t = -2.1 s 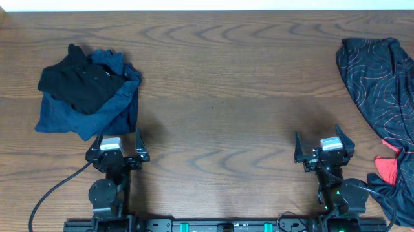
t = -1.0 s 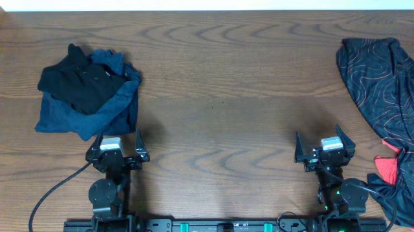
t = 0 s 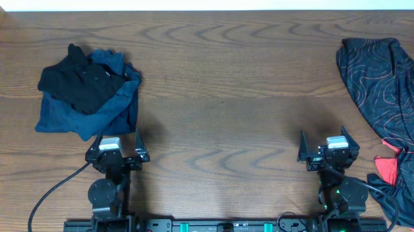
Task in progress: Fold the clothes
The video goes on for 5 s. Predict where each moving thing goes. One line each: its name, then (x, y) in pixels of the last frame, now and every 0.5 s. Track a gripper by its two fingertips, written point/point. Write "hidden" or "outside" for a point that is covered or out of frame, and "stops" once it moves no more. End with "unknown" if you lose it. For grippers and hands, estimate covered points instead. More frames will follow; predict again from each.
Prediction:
black patterned jersey: (387, 106) (387, 106) (387, 106) (387, 106) (387, 106) (387, 106) (387, 105) (371, 98) (347, 99) (333, 100) (333, 100)
red garment: (395, 166) (395, 166) (395, 166) (395, 166) (395, 166) (395, 166) (395, 166) (406, 182) (384, 176) (371, 172) (371, 172)
robot's left gripper: (103, 134)/(138, 130) (99, 130)/(134, 124) (97, 122)/(133, 116) (97, 123)/(134, 116) (97, 123)/(134, 116) (97, 123)/(134, 116) (97, 123)/(134, 116) (97, 123)/(134, 116) (97, 123)/(133, 116) (125, 110)/(158, 109) (203, 113)/(230, 118)
robot's right gripper: (302, 131)/(339, 128) (311, 119)/(349, 117) (316, 109)/(348, 112) (390, 168)/(406, 192) (391, 186)/(398, 207) (383, 194)/(387, 206) (379, 176)/(379, 176) (301, 125)/(301, 125) (231, 101)/(238, 99) (307, 91)/(342, 99) (340, 106)/(375, 122)

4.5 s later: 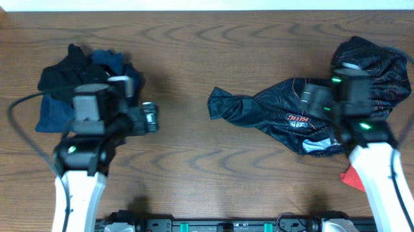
black patterned jersey: (333, 100) (333, 100) (333, 100) (333, 100) (339, 94) (287, 80) (266, 74) (266, 74) (265, 75) (265, 77) (261, 88)
red garment: (371, 172) (371, 172) (371, 172) (371, 172) (364, 168) (313, 152) (292, 146) (292, 146) (297, 147) (309, 151) (344, 140)
robot's left gripper: (125, 110)/(158, 109) (203, 113)/(230, 118) (249, 118)/(274, 122) (267, 121)/(268, 121) (244, 89)/(244, 89) (157, 63)/(186, 57) (200, 103)/(228, 106) (229, 108)/(254, 112) (247, 111)/(271, 115) (249, 123)/(249, 123) (214, 121)/(214, 121)
robot's right gripper: (307, 91)/(342, 99) (340, 106)/(375, 122) (340, 109)/(375, 125) (340, 110)/(374, 126) (339, 110)/(374, 127) (336, 113)/(371, 129) (289, 125)/(319, 130) (267, 132)/(294, 130) (280, 137)/(291, 136) (298, 138)/(299, 138) (387, 137)/(387, 137)

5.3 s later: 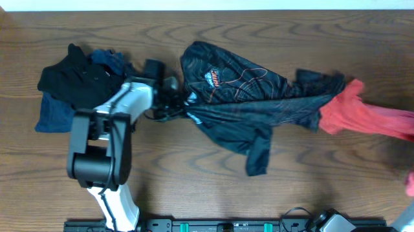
black patterned jersey: (245, 101) (236, 101) (226, 94) (227, 94) (226, 95) (226, 95) (226, 96) (226, 97) (226, 97) (226, 97) (224, 100)
red garment: (369, 117) (373, 131) (370, 133) (378, 144) (378, 144) (378, 144) (398, 131) stops
robot's left gripper: (183, 115)/(184, 115) (163, 121)/(164, 121) (146, 101)/(151, 99) (159, 123)/(175, 118) (203, 136)/(219, 135) (206, 144)/(222, 142) (199, 153)/(216, 151) (185, 145)/(208, 143) (173, 141)/(201, 138) (189, 138)/(198, 136) (169, 144)/(170, 144)
robot's right gripper: outside outside outside (410, 114)/outside (352, 125)/(373, 138) (338, 134)/(347, 139) (394, 114)/(411, 128) (371, 95)/(393, 110) (361, 97)/(383, 111) (360, 99)/(383, 113) (353, 109)/(376, 122)

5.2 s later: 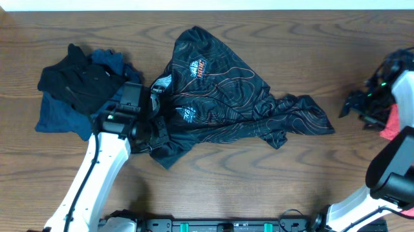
black patterned jersey: (223, 101) (225, 101) (225, 100) (224, 98) (264, 86) (248, 87) (257, 75) (244, 12) (258, 60) (252, 100) (254, 98)
robot's left gripper: (164, 139)/(165, 139) (164, 138)/(165, 138) (164, 138)/(165, 138) (163, 121)/(164, 121) (133, 62)/(134, 62) (127, 55)/(128, 54) outside outside (165, 92)/(166, 92) (168, 160)/(169, 160) (170, 146)/(171, 146)
robot's right gripper: (339, 117)/(361, 128) (311, 133)/(331, 142) (323, 127)/(323, 127) (337, 118)/(337, 118) outside outside (399, 15)/(399, 15) outside (398, 97)/(398, 97) (373, 155)/(373, 155) (374, 143)/(374, 143)

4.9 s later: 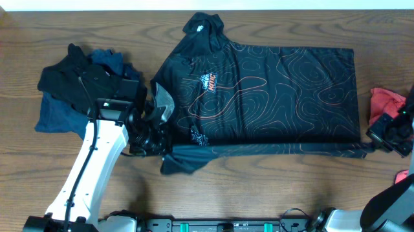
robot's left gripper: (170, 151)/(170, 151) (174, 120)/(175, 120) (179, 107)/(180, 107) (172, 97)/(188, 96) (167, 110)/(184, 109) (168, 111)/(184, 110) (168, 111)/(184, 110) (168, 111)/(184, 110) (168, 111)/(184, 110) (176, 117)/(194, 118) (194, 125)/(212, 129)
robot's right gripper: (377, 146)/(377, 146) (369, 130)/(369, 130) (366, 125)/(366, 125) (362, 112)/(372, 121) (354, 129)/(365, 138) (354, 126)/(364, 135) (351, 122)/(361, 129) (354, 118)/(354, 118) (345, 102)/(350, 108) (337, 125)/(344, 131) (341, 131)/(349, 136)

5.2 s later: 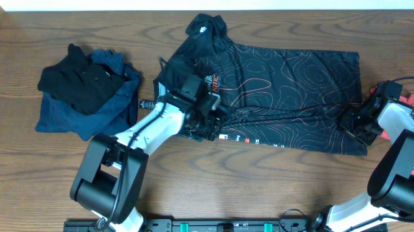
black patterned jersey: (259, 94) (259, 94) (259, 94) (260, 92) (261, 87) (260, 87) (261, 86) (259, 88) (258, 94) (257, 100) (256, 104)
robot's left gripper: (201, 127)/(219, 134) (200, 123)/(216, 132) (205, 127)/(209, 129) (202, 116)/(203, 116) (197, 96)/(197, 97) (197, 98)/(198, 98) (198, 88)/(199, 88) (192, 81)/(200, 85) (167, 101)/(178, 102) (164, 123)/(176, 124) (149, 149)/(159, 147)
robot's right gripper: (341, 131)/(349, 136) (341, 131)/(349, 136) (342, 131)/(349, 137) (342, 131)/(349, 137) (342, 131)/(349, 137) (343, 132)/(351, 138) (346, 134)/(354, 140) (346, 135)/(354, 140) (346, 135)/(354, 140) (346, 140)/(354, 145) (361, 157)/(368, 163)

